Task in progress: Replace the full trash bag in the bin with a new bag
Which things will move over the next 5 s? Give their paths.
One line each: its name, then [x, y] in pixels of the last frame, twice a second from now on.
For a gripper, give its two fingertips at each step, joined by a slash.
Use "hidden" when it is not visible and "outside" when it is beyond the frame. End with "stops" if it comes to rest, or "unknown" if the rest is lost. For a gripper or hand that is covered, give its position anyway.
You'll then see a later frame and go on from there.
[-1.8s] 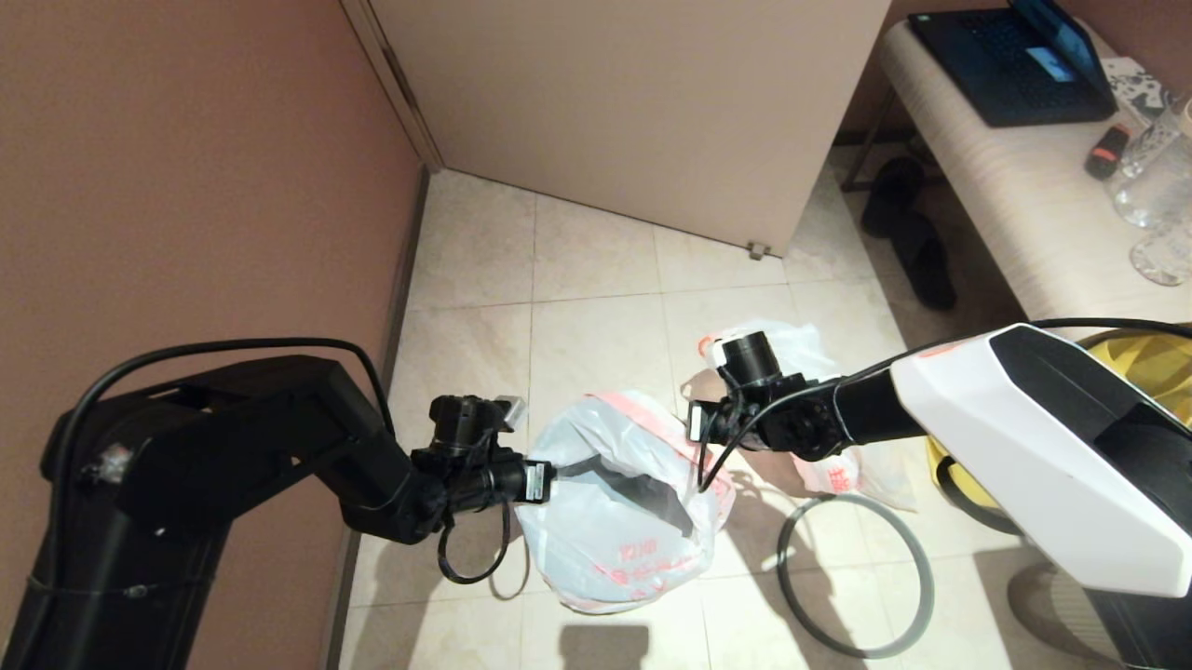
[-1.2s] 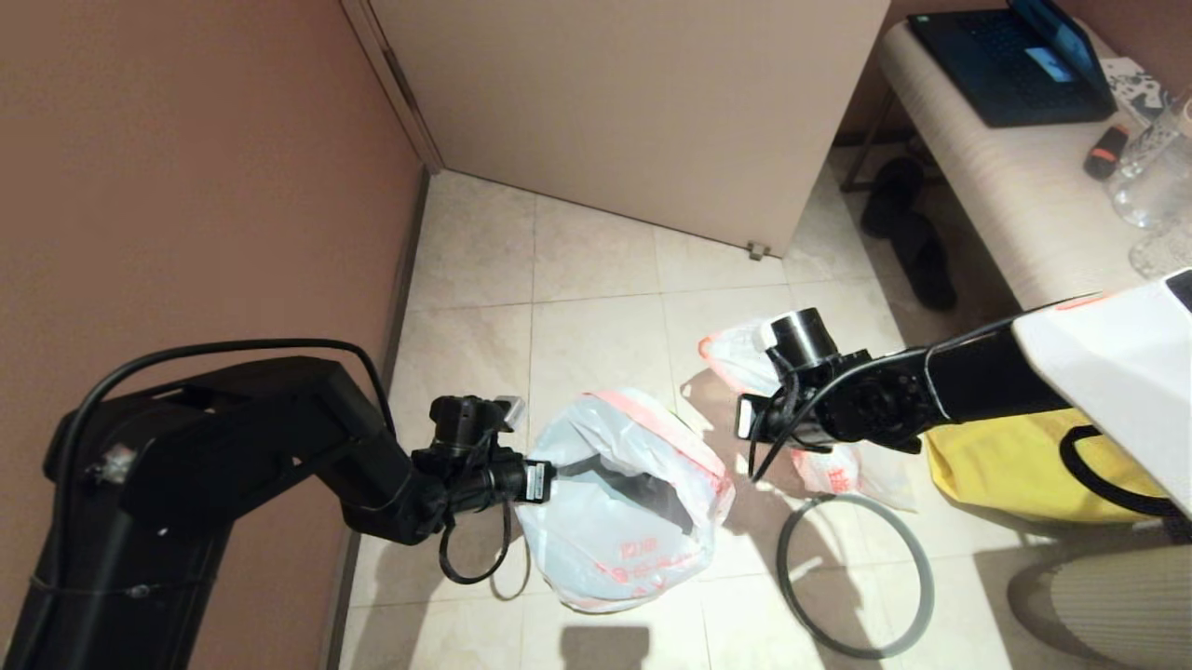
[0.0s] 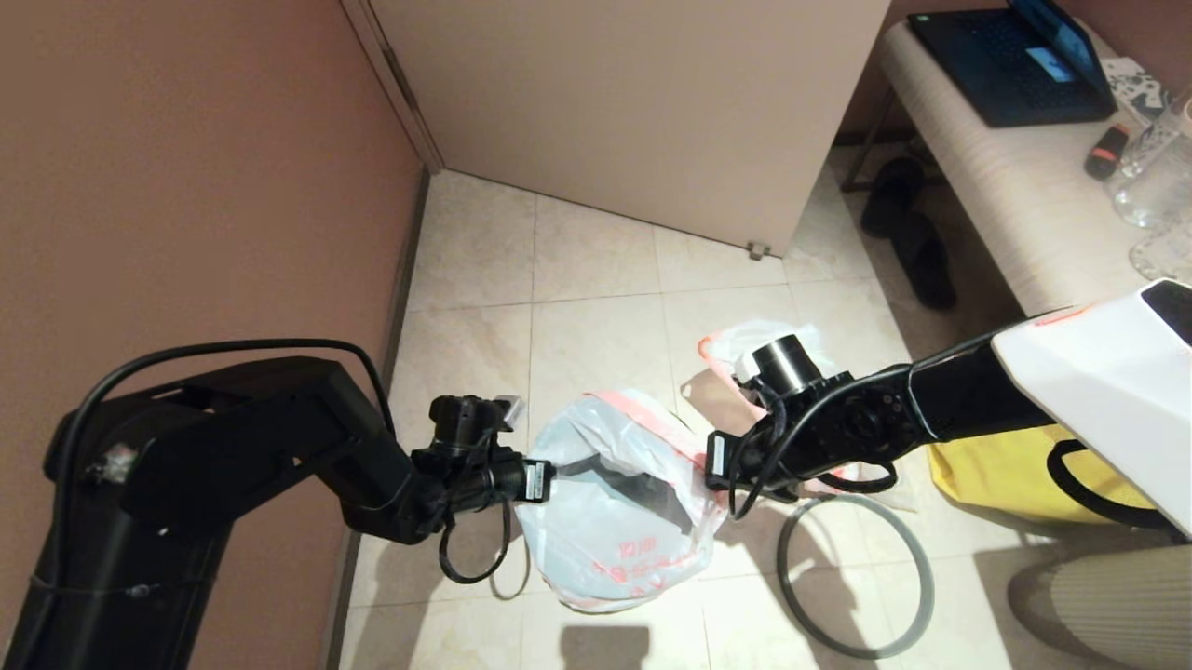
white trash bag with red print: [618, 499] [617, 494] [613, 501] [609, 516] [607, 524] [611, 512] stops
robot's right gripper: [709, 482]/[710, 482] [702, 453]/[704, 453] [687, 436]/[688, 436] [679, 449]/[680, 450] [678, 474]/[679, 474] [696, 450]/[697, 450] [679, 446]/[680, 446] [651, 425]/[652, 425] [644, 411]/[645, 411] [659, 390]/[661, 391] [661, 393]/[663, 393]

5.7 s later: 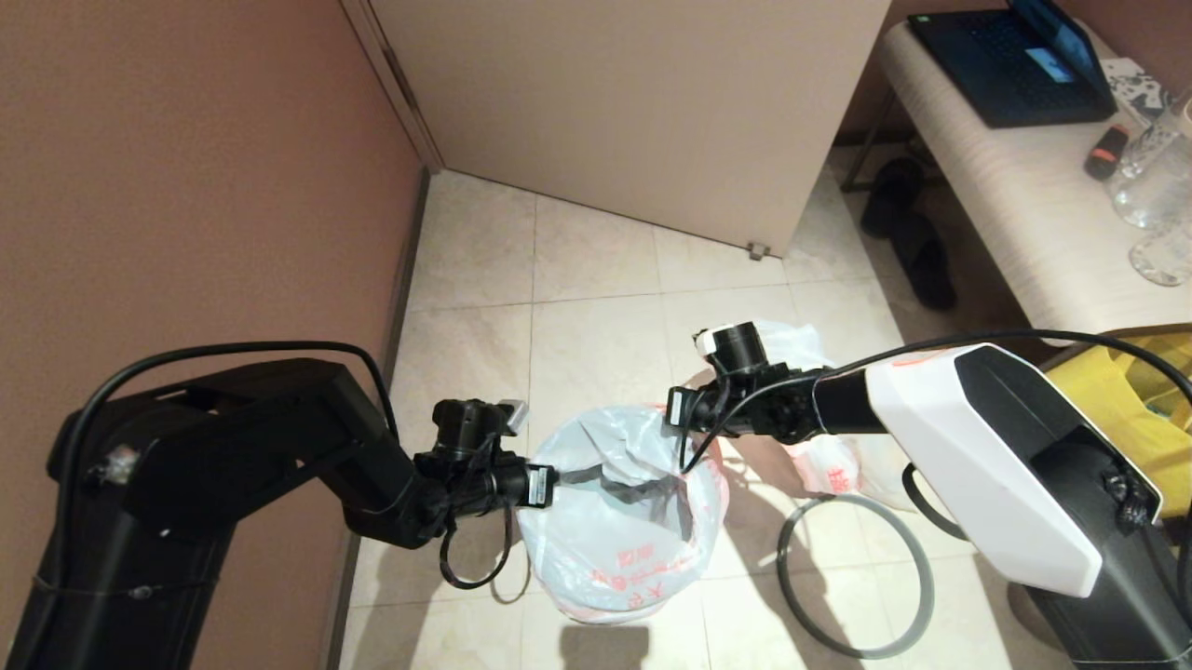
white trash bag with red print: [622, 514] [620, 521] [620, 505] [629, 506] [631, 506] [631, 506] [631, 506] [637, 507] [651, 506] [666, 522] [655, 545]
round trash bin: [620, 519] [620, 525] [620, 512] [628, 513] [629, 514] [629, 514] [629, 514] [635, 515] [648, 514] [661, 528] [652, 550]
robot's left gripper: [546, 476]/[554, 477] [546, 475]/[553, 476] [541, 461]/[548, 462] [541, 461]/[566, 465] [542, 434]/[590, 444] [508, 386]/[514, 387] [495, 389]/[496, 389] [501, 399]/[502, 399] [505, 404]/[506, 404] stops
robot's right gripper: [672, 412]/[674, 413] [690, 438]/[691, 438] [712, 405]/[713, 405] [842, 499]/[844, 499] [842, 514]/[844, 514] [744, 490]/[746, 489] [667, 481]/[669, 480] [668, 511]/[669, 510] [722, 518]/[723, 517] [742, 503]/[743, 502] [739, 466]/[740, 465]

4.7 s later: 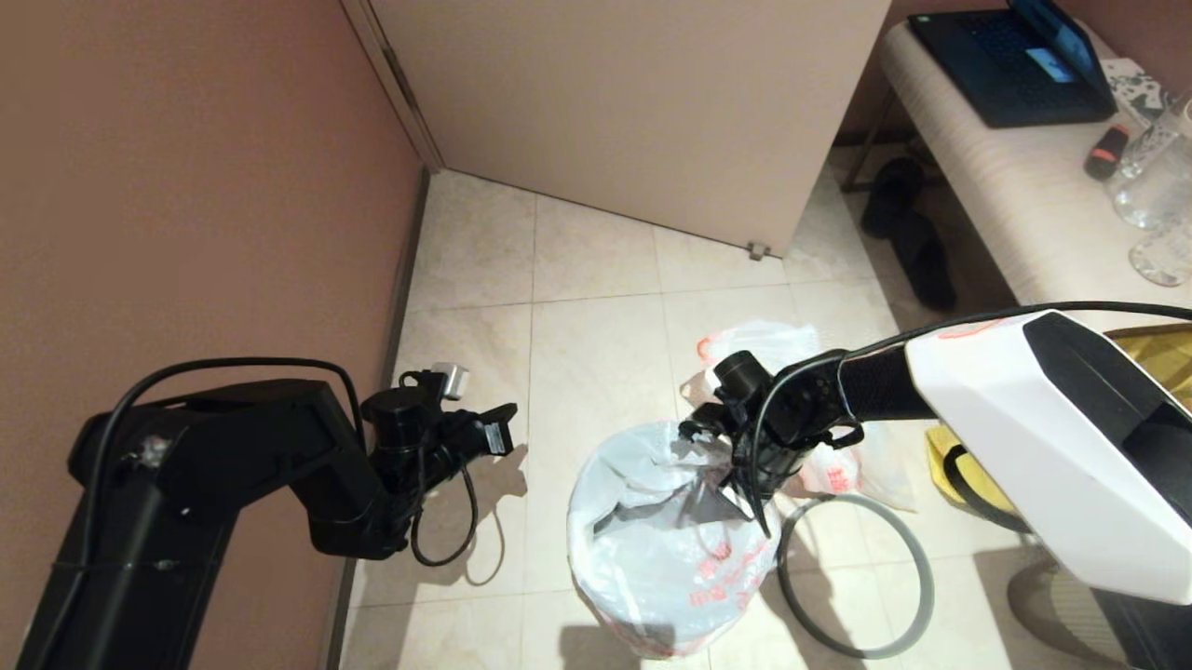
white trash bag with red print: [672, 536] [640, 553] [633, 557] [633, 557] [633, 557] [635, 558] [644, 556] [652, 552] stops
round trash bin: [667, 540] [639, 558] [633, 562] [633, 562] [633, 562] [635, 562] [644, 561] [652, 558] stops
robot's left gripper: [510, 408]/[511, 408] [511, 409]/[512, 409] [504, 406]/[505, 406] [481, 359]/[482, 360] [461, 297]/[462, 297] [459, 283]/[460, 283] [469, 293]/[469, 294] [475, 305]/[477, 305] [476, 305]/[477, 306] [469, 293]/[471, 293] [463, 409]/[465, 409]
robot's right gripper: [746, 492]/[747, 491] [720, 456]/[721, 455] [685, 486]/[686, 485] [654, 527]/[655, 526] [596, 574]/[597, 572] [605, 572]/[606, 571] [636, 580]/[636, 579] [644, 609]/[645, 608] [640, 596]/[641, 595] [631, 549]/[632, 548] [800, 582]/[802, 581]

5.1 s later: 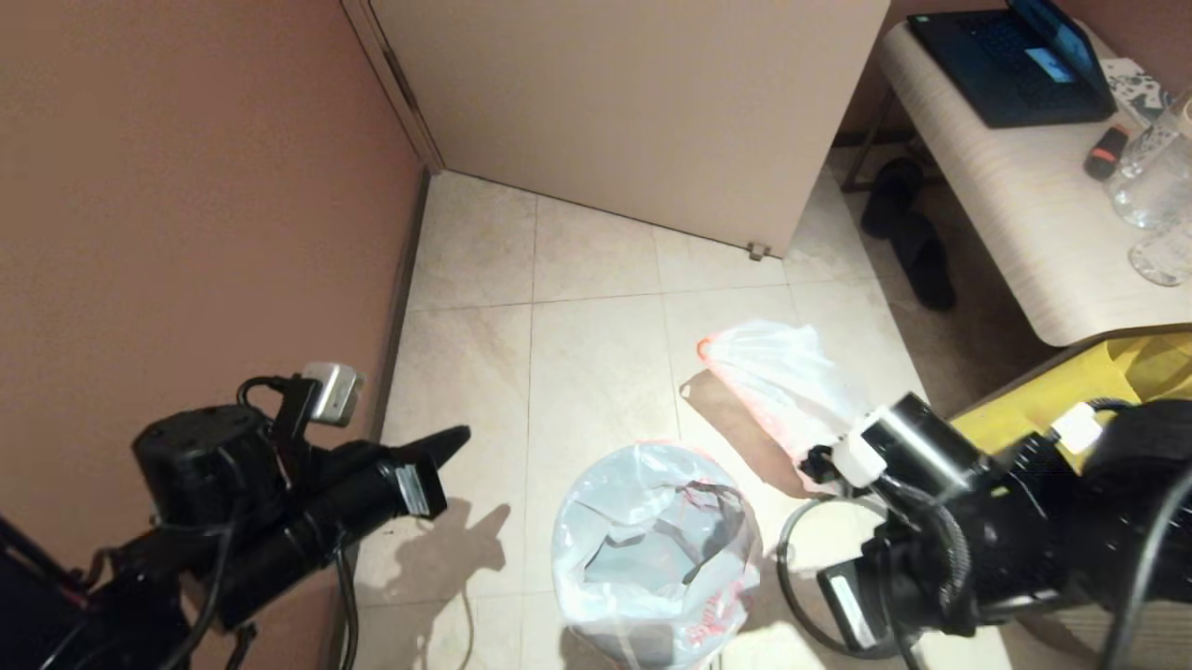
gray bin rim ring: [855, 575] [855, 575] [855, 575] [855, 575] [855, 575] [855, 575] [865, 574] [879, 572] [887, 571] stops
robot's left gripper: [461, 432]/[462, 432] [474, 530]/[475, 530] [472, 511]/[473, 511] [476, 516]/[477, 516] [477, 521]/[478, 521] [478, 532]/[479, 532] [482, 545]/[483, 545] stops
robot's right gripper: [831, 598]/[833, 597] [883, 667]/[885, 667] [799, 645]/[800, 644] [835, 613]/[837, 612] [955, 592]/[957, 591] [951, 588]/[952, 587] [910, 586]/[912, 585] [899, 572]/[928, 560] [905, 578]/[947, 562] [925, 563]/[975, 548] [927, 570]/[978, 555]

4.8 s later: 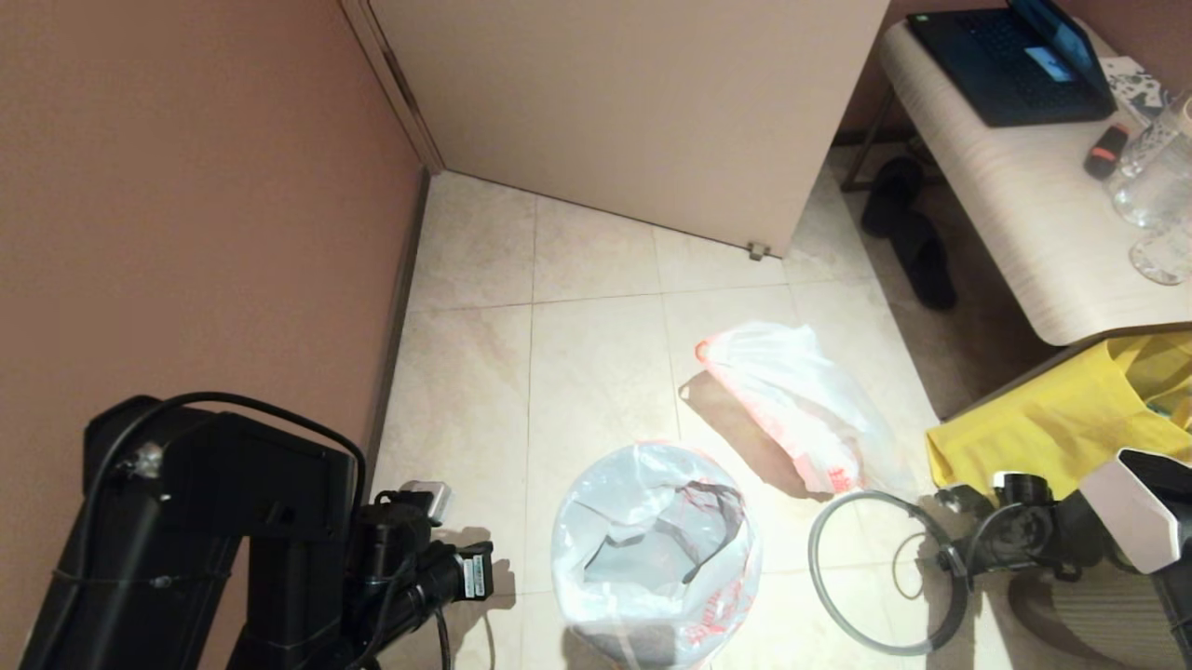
gray bin rim ring: [888, 571] [891, 588] [893, 604] [899, 619] [869, 562] [835, 496] [801, 426] [703, 474] [654, 522] [649, 532] [654, 536]
robot's left gripper: [485, 550]/[486, 550] [485, 550]/[486, 550] [485, 549]/[486, 549] [485, 546]/[486, 546] [485, 545]/[486, 545] [485, 544]/[486, 544] [484, 538]/[485, 538] [473, 523]/[474, 523] stops
robot's right gripper: [926, 561]/[978, 546] [935, 584]/[970, 571] [953, 590]/[959, 588] [963, 596]/[968, 594] [970, 542]/[976, 541] [955, 465]/[964, 462] [934, 371]/[944, 367] [797, 431]/[805, 427] [733, 480]/[740, 477] [734, 488]/[740, 485] [753, 486]/[760, 483]

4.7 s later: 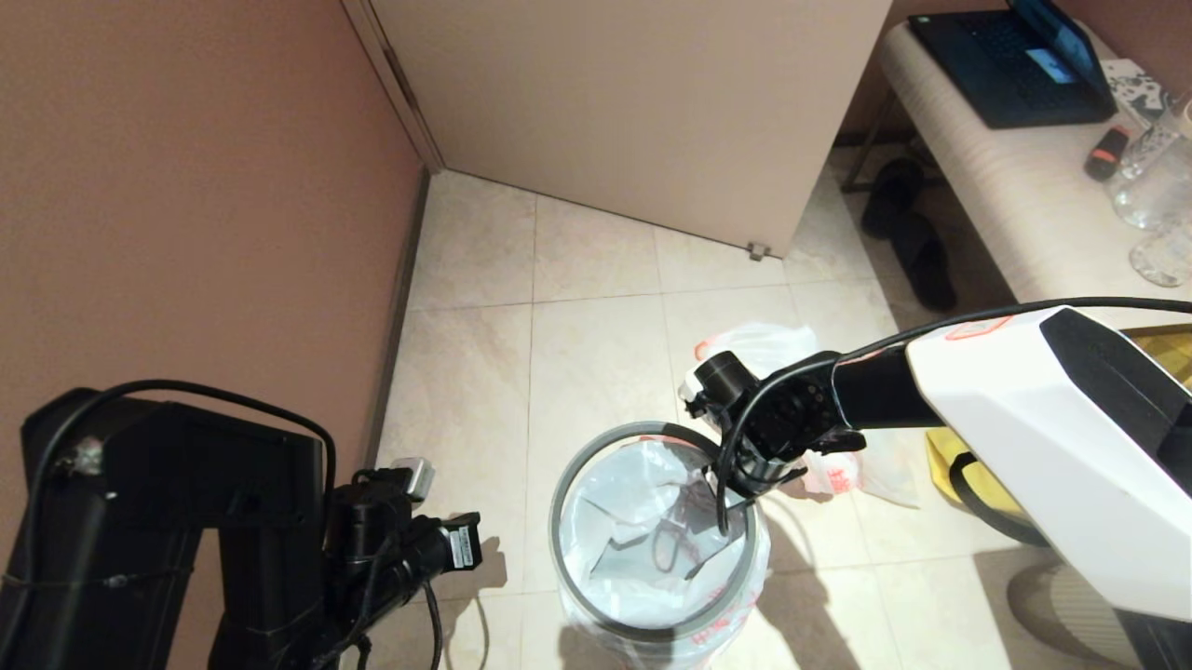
white trash bag with red print: [658, 555] [658, 555] [658, 555] [656, 554] [654, 553] [652, 553] [645, 551] [637, 550] [622, 551] [621, 553] [650, 555]
round trash bin: [656, 560] [656, 560] [656, 560] [655, 560] [653, 559] [652, 558] [645, 557] [638, 555] [624, 556] [622, 559] [650, 560]
gray bin rim ring: [654, 530] [655, 540] [655, 550] [655, 549] [653, 547] [652, 545] [646, 543] [637, 541] [619, 543] [615, 549] [648, 555]
robot's left gripper: [472, 520]/[473, 520] [472, 521]/[473, 520] [472, 521]/[473, 521] [472, 521]/[473, 521] [485, 536]/[486, 536] [507, 544]/[507, 544] [547, 553]/[547, 554] [544, 534]/[544, 534] [541, 539]/[542, 539] [540, 538]/[541, 538] [545, 506]/[546, 506]
robot's right gripper: [742, 486]/[749, 483] [755, 489]/[762, 486] [742, 499]/[749, 496] [742, 502]/[748, 499] [734, 501]/[740, 498] [726, 500]/[733, 497] [722, 495]/[728, 491] [708, 494]/[714, 491] [695, 503]/[721, 489] [695, 510]/[749, 483] [700, 497]/[767, 465]

